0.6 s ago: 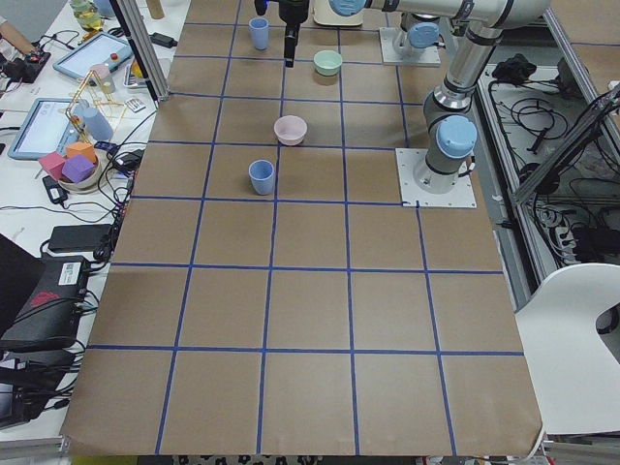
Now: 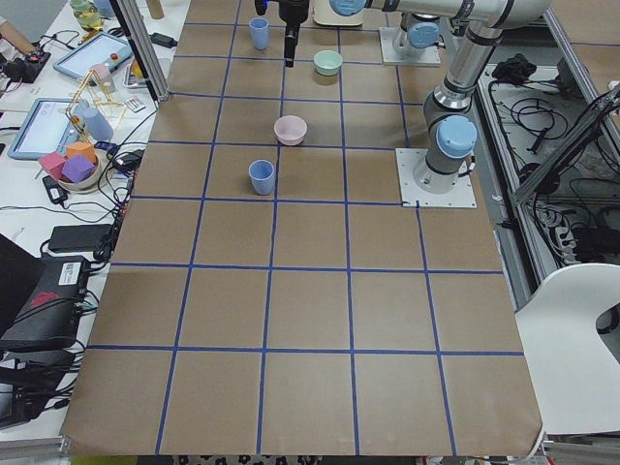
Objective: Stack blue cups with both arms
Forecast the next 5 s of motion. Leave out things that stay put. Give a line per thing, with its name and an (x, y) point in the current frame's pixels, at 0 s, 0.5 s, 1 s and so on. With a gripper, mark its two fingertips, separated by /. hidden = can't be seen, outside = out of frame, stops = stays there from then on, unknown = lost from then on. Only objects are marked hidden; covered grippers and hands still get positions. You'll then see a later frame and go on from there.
blue cup: (262, 177) (262, 177) (262, 177) (262, 177) (262, 177) (261, 176) (255, 168) (250, 159) (257, 136) (265, 111) (274, 85)
right gripper: (289, 67)/(290, 63) (288, 67)/(289, 63) (288, 67)/(289, 63) (283, 84)/(283, 80) (271, 123)/(268, 119) (261, 156)/(255, 153) (257, 153)/(252, 150) (252, 150)/(248, 147) (259, 127)/(256, 125) (267, 102)/(264, 99) (275, 77)/(273, 74)

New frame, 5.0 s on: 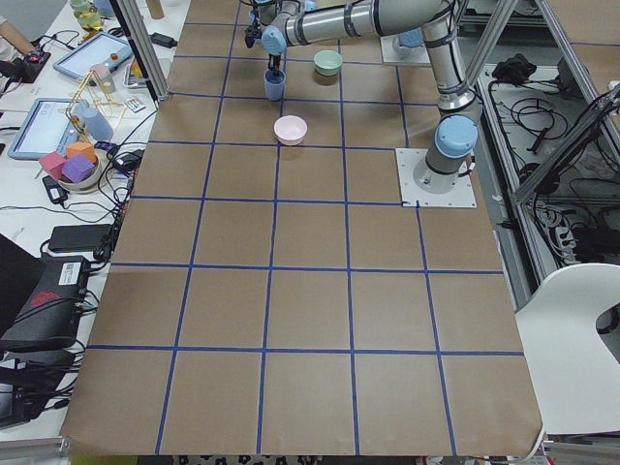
blue cup: hidden hidden hidden (267, 45) (271, 53) (275, 61) (275, 62) (273, 61) (273, 66) (275, 73) (271, 73)
right gripper: (275, 77)/(273, 74) (283, 71)/(280, 67) (291, 66)/(287, 61) (297, 63)/(292, 56) (294, 67)/(292, 61) (292, 72)/(291, 65) stops
left gripper: outside outside outside (268, 35)/(266, 31) (273, 43)/(271, 39) (277, 51)/(275, 47) (276, 52)/(274, 48) (274, 52)/(271, 48) (271, 51)/(268, 46) (267, 49)/(263, 41) (262, 32)/(259, 24)

